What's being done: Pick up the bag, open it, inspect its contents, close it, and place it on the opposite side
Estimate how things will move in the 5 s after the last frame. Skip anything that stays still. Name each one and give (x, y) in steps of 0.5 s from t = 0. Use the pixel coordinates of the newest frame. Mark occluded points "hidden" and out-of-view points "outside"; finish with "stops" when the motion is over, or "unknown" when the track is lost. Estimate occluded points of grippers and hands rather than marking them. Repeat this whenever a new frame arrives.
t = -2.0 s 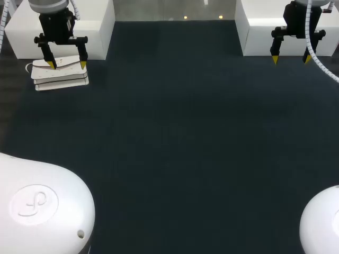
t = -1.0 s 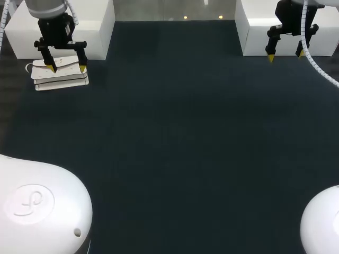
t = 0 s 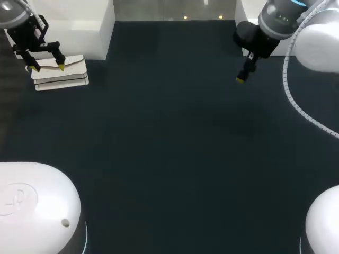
robot's left gripper: (49, 66) (41, 69) (38, 66) (34, 66) (29, 66) (22, 67) (21, 72) (23, 71) (30, 72) (33, 68) (35, 68)
robot's right gripper: (245, 68) (234, 80) (227, 82) (219, 83) (214, 86) stops

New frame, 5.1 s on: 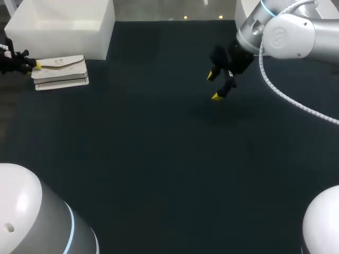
white handbag: (60, 72) (63, 72) (63, 73) (64, 73) (67, 76) (75, 79) (85, 83) (98, 89) (112, 96) (126, 102) (138, 103)
robot's left gripper: (35, 68) (37, 68) (37, 69) (36, 71) (40, 72) (46, 74) (59, 78) (72, 82) (85, 90) (99, 97) (111, 97)

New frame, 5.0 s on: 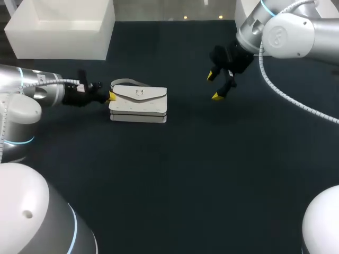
white handbag: (138, 103) (150, 103) (153, 103) (155, 103) (156, 103) (156, 103) (156, 103) (160, 102) (165, 101) (170, 99) (170, 98)
robot's left gripper: (111, 97) (124, 98) (129, 99) (126, 100) (124, 100) (126, 97) (129, 95) (132, 95) (141, 94) (146, 90) (144, 91)

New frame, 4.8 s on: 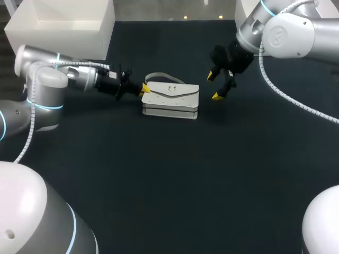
robot's left gripper: (146, 90) (145, 91) (147, 91) (141, 87) (136, 83) (143, 72) (146, 60) (147, 57) (149, 58) (145, 65) (145, 66)
robot's right gripper: (213, 87) (214, 87) (213, 87) (213, 87) (208, 84) (200, 84) (196, 87) (193, 91) (189, 95) (192, 99) (192, 99)

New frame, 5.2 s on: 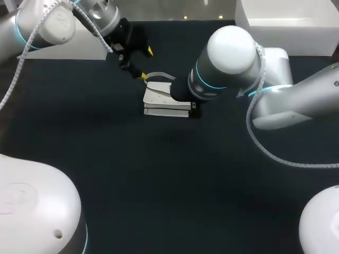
robot's left gripper: (147, 64) (150, 72) (151, 76) (152, 79) (152, 80) (153, 81) (155, 86) (156, 90) (157, 91) (159, 92) (159, 93)

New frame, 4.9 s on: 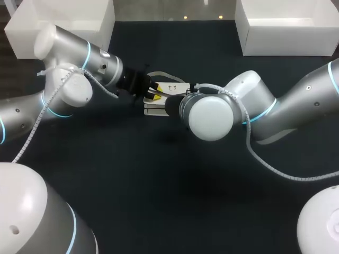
robot's left gripper: (159, 93) (160, 92) (160, 89) (159, 91) (161, 89) (162, 88) (160, 80) (160, 73) (159, 73) (161, 77) (161, 77)

